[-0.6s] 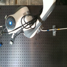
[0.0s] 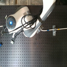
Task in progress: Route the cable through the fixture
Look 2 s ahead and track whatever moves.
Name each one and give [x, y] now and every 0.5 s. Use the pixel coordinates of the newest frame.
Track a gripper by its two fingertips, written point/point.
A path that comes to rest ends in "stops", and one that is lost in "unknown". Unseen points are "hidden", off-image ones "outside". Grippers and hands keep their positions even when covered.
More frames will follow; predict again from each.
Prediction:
robot's right gripper: [21, 27]/[22, 27] [21, 26]/[21, 26] [21, 25]/[21, 24] [21, 25]/[21, 24] [21, 27]/[21, 26]

